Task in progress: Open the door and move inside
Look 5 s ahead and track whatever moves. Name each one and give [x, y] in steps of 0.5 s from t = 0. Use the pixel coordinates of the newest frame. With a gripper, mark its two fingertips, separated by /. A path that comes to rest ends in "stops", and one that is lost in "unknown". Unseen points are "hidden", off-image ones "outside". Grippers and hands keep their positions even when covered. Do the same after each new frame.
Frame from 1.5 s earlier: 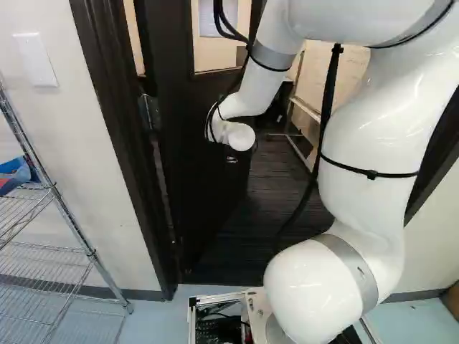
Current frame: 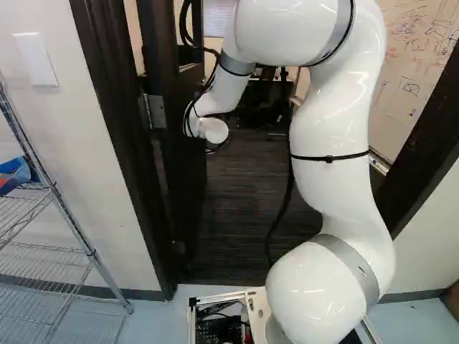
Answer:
robot's right gripper: [194, 120]/[219, 124] [194, 120]/[219, 124] [202, 120]/[227, 124] [212, 120]/[237, 125] [222, 121]/[247, 126] [229, 123]/[255, 127] [236, 124]/[262, 128] [240, 127]/[267, 128] [245, 130]/[272, 129] [249, 133]/[276, 130] [249, 133]/[277, 130]

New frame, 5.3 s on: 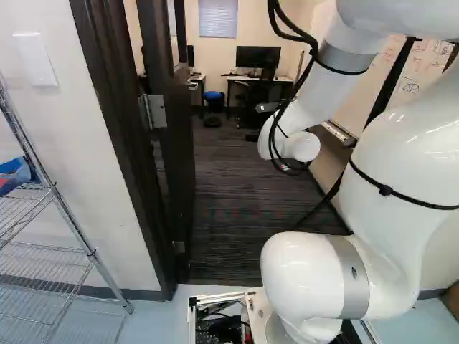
dark brown door with window: [171, 118] [171, 118] [171, 118] [171, 118] [171, 119] [171, 119] [162, 121] [142, 126] [121, 135] [102, 147] [89, 158]
robot's right gripper: [249, 134]/[276, 130] [246, 136]/[274, 133] [242, 143]/[271, 141] [239, 152]/[269, 150] [238, 156]/[269, 154] stops

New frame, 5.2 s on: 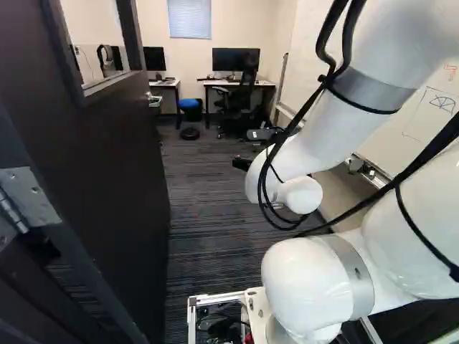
dark brown door with window: [85, 161] [79, 176] [76, 181] [74, 184] [71, 186] [67, 190] [62, 193] [54, 211] [43, 247] [34, 285] [25, 322]

